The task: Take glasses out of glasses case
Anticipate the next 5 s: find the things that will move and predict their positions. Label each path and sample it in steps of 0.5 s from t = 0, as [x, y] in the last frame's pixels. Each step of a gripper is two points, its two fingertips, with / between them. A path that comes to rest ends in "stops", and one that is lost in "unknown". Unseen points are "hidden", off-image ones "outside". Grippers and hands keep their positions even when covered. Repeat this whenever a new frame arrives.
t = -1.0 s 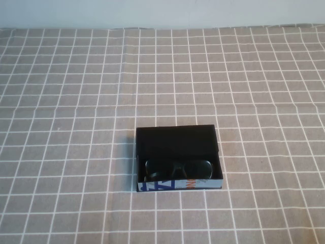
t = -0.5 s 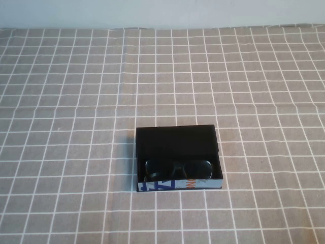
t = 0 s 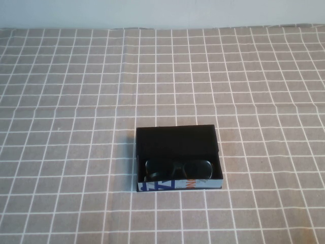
black-framed glasses: [179, 170] [179, 170] [179, 170] [179, 170] [179, 171] [180, 173] [180, 174] [180, 175] [189, 155] [211, 104] [298, 138]
robot's right gripper: outside outside outside outside [253, 135]/[253, 135] [203, 176]/[202, 162] [180, 174]/[180, 157] [177, 182]/[177, 168] [177, 175]/[178, 171] [188, 100]/[191, 98] [309, 143]/[313, 143]

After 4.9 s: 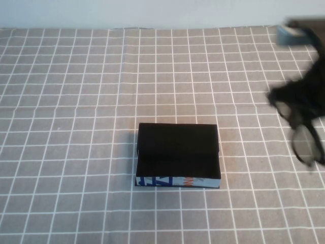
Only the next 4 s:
black-framed glasses: [300, 130] [293, 169] [285, 185] [280, 181] stops
robot's right gripper: [296, 125]/[301, 125] [295, 172]/[299, 172] [282, 180]/[285, 180] [282, 152]/[295, 152] outside outside outside outside outside

